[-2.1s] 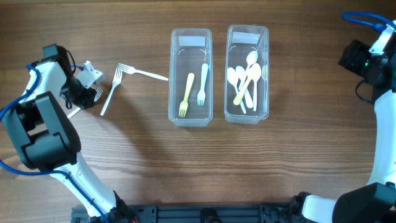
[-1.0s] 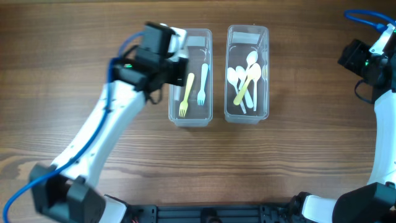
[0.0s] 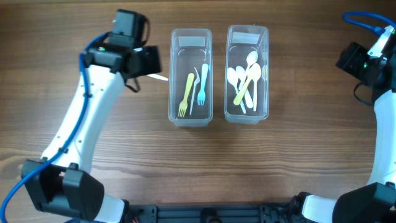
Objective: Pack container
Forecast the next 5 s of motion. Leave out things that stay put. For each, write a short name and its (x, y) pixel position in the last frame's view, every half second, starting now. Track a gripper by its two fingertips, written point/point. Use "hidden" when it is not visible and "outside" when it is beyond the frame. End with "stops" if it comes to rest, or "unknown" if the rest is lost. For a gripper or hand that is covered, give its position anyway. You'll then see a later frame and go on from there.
white plastic fork: hidden (111, 91) (111, 91) (128, 90) (157, 87) (185, 85) (194, 87) (191, 92) stops
robot's left gripper: (129, 65)/(156, 61) (87, 83)/(106, 84) (100, 89)/(114, 92) (112, 88)/(116, 89) (115, 98)/(115, 98) (183, 67)/(183, 68) (185, 78)/(207, 81) (143, 43)/(163, 36) (147, 77)/(149, 63) (143, 81)/(144, 72) (141, 77)/(141, 76)
robot's right gripper: (344, 53)/(366, 65) (344, 53)/(366, 65) (343, 54)/(366, 66) (344, 55)/(367, 67) (344, 55)/(367, 67) (344, 55)/(367, 67) (344, 55)/(367, 68) (342, 58)/(365, 71) (342, 59)/(365, 72) (340, 62)/(364, 74) (340, 63)/(363, 76)

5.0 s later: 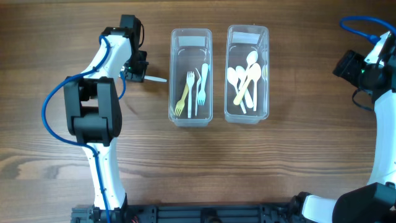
white plastic fork: (141, 77) (160, 66) (185, 72) (179, 81) stops
robot's left gripper: (141, 77)/(141, 76) (149, 31)/(150, 31) (192, 68)/(197, 69) (173, 47)/(200, 49) (54, 19)/(96, 7) (46, 20)/(88, 7) stops
robot's right gripper: (340, 63)/(363, 76) (340, 63)/(363, 75) (340, 62)/(364, 75) (340, 56)/(364, 67) (356, 31)/outside (351, 42)/outside (343, 48)/outside (315, 68)/(366, 46) (270, 119)/(305, 97) (254, 134)/(282, 109) (253, 134)/(282, 109)

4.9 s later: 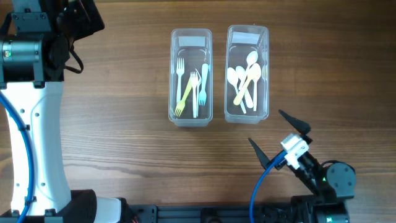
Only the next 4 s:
robot's left gripper: (46, 20)/(88, 7) (46, 20)/(88, 7) (46, 20)/(88, 7) (46, 20)/(88, 7) (36, 13)/outside (78, 85)/(114, 80) (94, 114)/(128, 114) (109, 119)/(141, 119) (109, 119)/(140, 119)
robot's right gripper: (250, 138)/(278, 112) (272, 116)/(307, 106) (273, 118)/(307, 110) stops

